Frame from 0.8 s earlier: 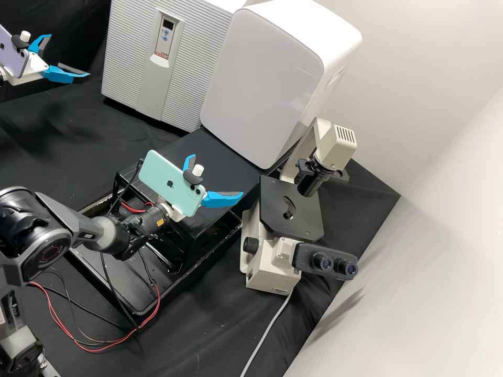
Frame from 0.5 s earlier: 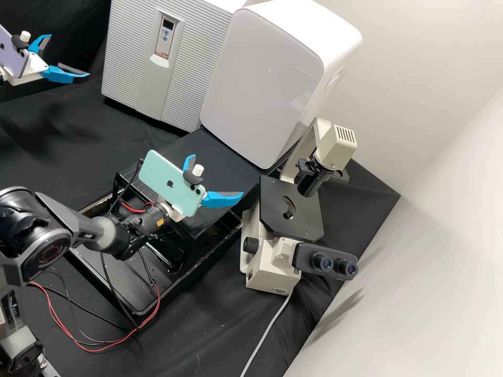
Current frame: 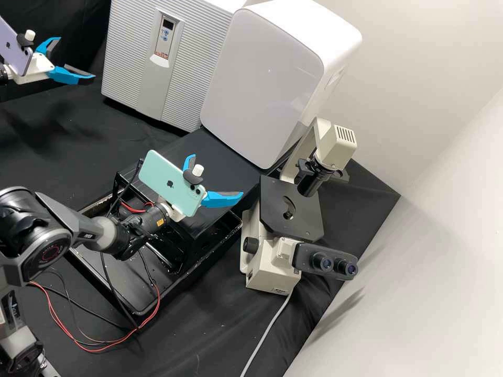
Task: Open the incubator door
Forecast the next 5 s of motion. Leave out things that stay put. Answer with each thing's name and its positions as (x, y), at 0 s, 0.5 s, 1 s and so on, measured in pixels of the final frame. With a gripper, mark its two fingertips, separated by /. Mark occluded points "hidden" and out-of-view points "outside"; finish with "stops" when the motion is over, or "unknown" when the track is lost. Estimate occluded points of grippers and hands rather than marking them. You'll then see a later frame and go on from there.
left gripper: (61, 38)/(96, 76) (75, 25)/(106, 64) (103, 13)/(125, 55) (111, 15)/(133, 50) (114, 19)/(137, 52) (117, 23)/(139, 57) (116, 25)/(138, 59) (115, 23)/(136, 54) (115, 22)/(135, 48) (114, 23)/(133, 45) (114, 25)/(131, 44)

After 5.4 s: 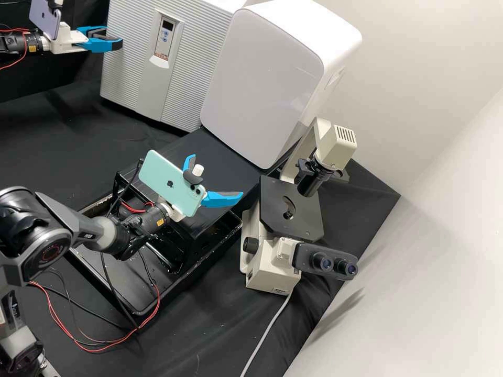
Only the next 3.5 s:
ribbed white incubator door: (161, 58) (160, 59) (159, 62) (160, 69) (170, 79) (176, 83) stops
left gripper: (112, 29)/(123, 43) (110, 30)/(121, 43) (104, 38)/(112, 50) (101, 60)/(106, 73) (101, 78)/(101, 89) (94, 71)/(94, 82) (69, 38)/(81, 53) (30, 20)/(57, 39)

